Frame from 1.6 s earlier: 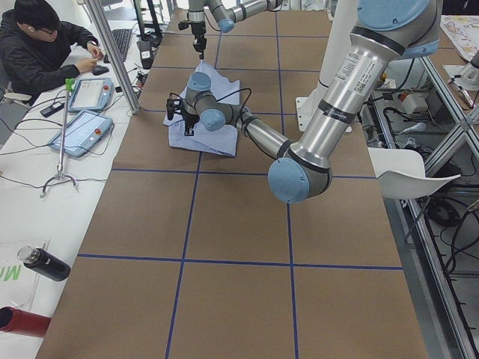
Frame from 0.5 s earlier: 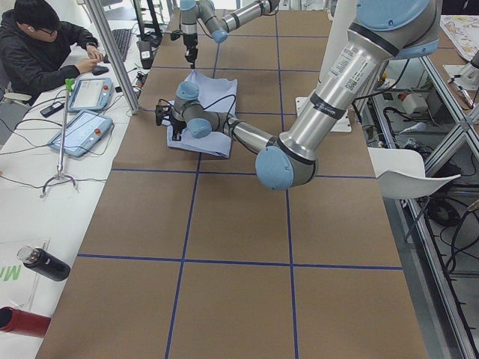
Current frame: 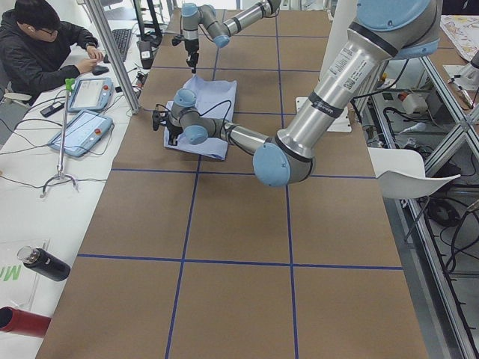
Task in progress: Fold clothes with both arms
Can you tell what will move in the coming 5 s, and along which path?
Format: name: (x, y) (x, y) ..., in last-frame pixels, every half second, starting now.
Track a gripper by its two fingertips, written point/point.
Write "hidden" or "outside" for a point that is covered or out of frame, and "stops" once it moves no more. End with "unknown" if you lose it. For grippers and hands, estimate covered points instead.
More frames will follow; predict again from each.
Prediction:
light blue shirt: (201, 118) (201, 119) (201, 119) (201, 119) (201, 119) (201, 119) (201, 119) (212, 114) (228, 106) (245, 98) (253, 95)
robot's left gripper: (171, 144)/(171, 143) (161, 144)/(161, 132) (155, 142)/(155, 125) (161, 131)/(161, 113) (164, 126)/(163, 108) (164, 124)/(164, 106) (165, 122)/(164, 104) (165, 121)/(165, 102) (167, 117)/(166, 99) stops
robot's right gripper: (194, 73)/(195, 73) (193, 74)/(194, 72) (195, 70)/(199, 66) (218, 75)/(222, 71) (230, 85)/(234, 80) (233, 87)/(236, 82) (235, 86)/(237, 82) (239, 86)/(239, 86) (253, 73)/(253, 73) (283, 66)/(283, 66) (306, 69)/(306, 68)

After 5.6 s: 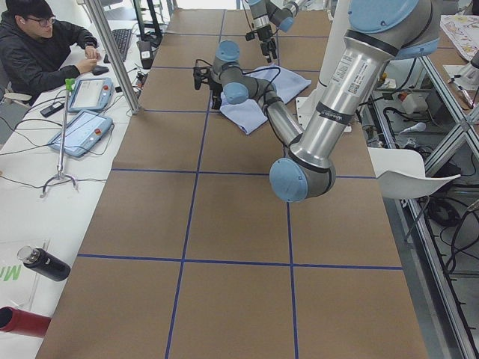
light blue shirt: (258, 95) (258, 95) (258, 95) (258, 95) (258, 95) (258, 95) (257, 95) (256, 95) (254, 96) (242, 102) (234, 105)
robot's left gripper: (212, 109)/(211, 91) (240, 114)/(236, 97) (241, 129)/(236, 113) (246, 133)/(241, 118) (251, 134)/(246, 120) (250, 134)/(247, 121) (249, 132)/(247, 123) (248, 127)/(247, 125) (235, 123)/(235, 123) (205, 125)/(204, 125) (188, 121)/(188, 121)
robot's right gripper: (272, 63)/(277, 59) (245, 53)/(252, 52) (241, 51)/(247, 52) stops

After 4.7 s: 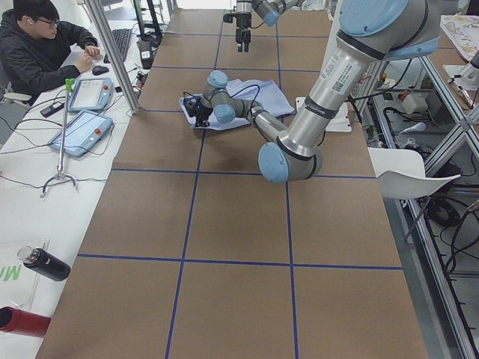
light blue shirt: (238, 105) (232, 105) (228, 105) stops
robot's left gripper: (197, 126)/(197, 126) (183, 119)/(183, 119) (178, 116)/(178, 115) (184, 118)/(182, 104) (195, 124)/(193, 106) (196, 127)/(195, 109) (197, 128)/(195, 110) (197, 128)/(195, 110) (197, 127)/(195, 110) (197, 126)/(195, 108) (197, 122)/(196, 105)
robot's right gripper: (241, 52)/(246, 52) (241, 54)/(246, 53) (240, 57)/(245, 56) (241, 66)/(243, 64) (241, 83)/(240, 75) (242, 93)/(239, 83) (246, 96)/(242, 85) (247, 96)/(242, 85) (244, 94)/(240, 82) (240, 87)/(235, 76) (237, 77)/(232, 66)

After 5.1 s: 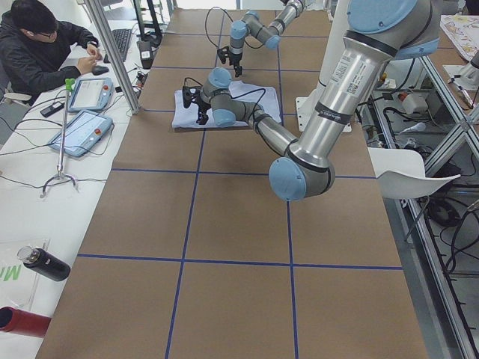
robot's left gripper: (198, 122)/(196, 104) (204, 118)/(201, 101) (238, 113)/(233, 96) (266, 118)/(259, 103) (280, 124)/(273, 109) (282, 124)/(276, 112) (278, 125)/(273, 115) (277, 123)/(272, 115) (276, 122)/(273, 116) (274, 117)/(274, 116) (273, 113)/(273, 113)
robot's right gripper: (237, 76)/(232, 65) (240, 71)/(235, 62) (246, 66)/(242, 59) (249, 67)/(246, 62) (251, 66)/(249, 62) (252, 66)/(249, 62) (251, 66)/(249, 62) (251, 66)/(249, 62) (252, 66)/(249, 62) (252, 66)/(250, 62) (253, 73)/(255, 68)

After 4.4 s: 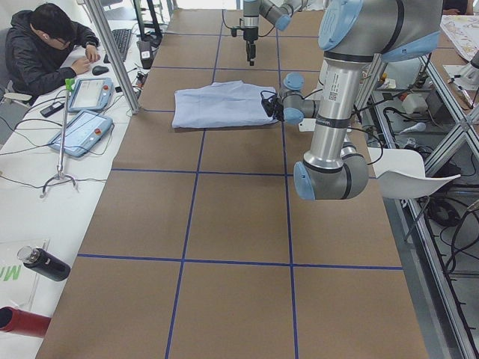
robot's left gripper: (275, 119)/(274, 117) (273, 113)/(273, 113) (272, 112)/(272, 112) (272, 110)/(272, 110) (272, 108)/(272, 108) stops
robot's right gripper: (252, 66)/(249, 62) (252, 70)/(253, 65) (259, 82)/(263, 76) (261, 92)/(266, 83) (262, 94)/(266, 85) (264, 96)/(269, 86) (266, 96)/(270, 86) (267, 96)/(271, 86) (268, 97)/(272, 87) (269, 96)/(271, 91) (269, 94)/(269, 94)

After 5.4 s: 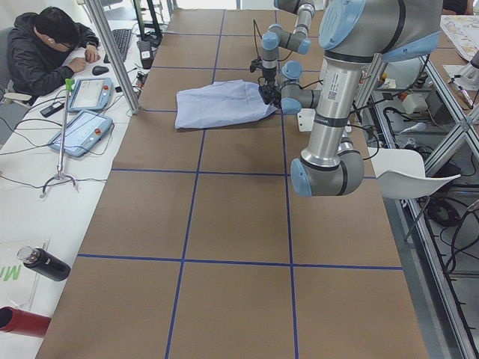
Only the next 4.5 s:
light blue shirt: (225, 104) (230, 103) (236, 103) (234, 103) (226, 104) (218, 105) (211, 106) (204, 106) (198, 107) (191, 107)
robot's left gripper: (271, 104)/(271, 104) (273, 103)/(273, 103) (282, 100)/(282, 99) (276, 98)/(276, 98) (248, 89)/(248, 89) (224, 93)/(224, 93) (215, 95)/(215, 94) (208, 104)/(208, 104) (199, 106)/(199, 106) (191, 108)/(191, 108)
robot's right gripper: (269, 94)/(269, 94) (275, 93)/(275, 93) (287, 95)/(287, 95) (276, 87)/(276, 87) (256, 78)/(256, 78) (229, 75)/(229, 75) (210, 80)/(211, 80) (204, 85)/(204, 85) (197, 86)/(198, 86) (190, 82)/(190, 81)

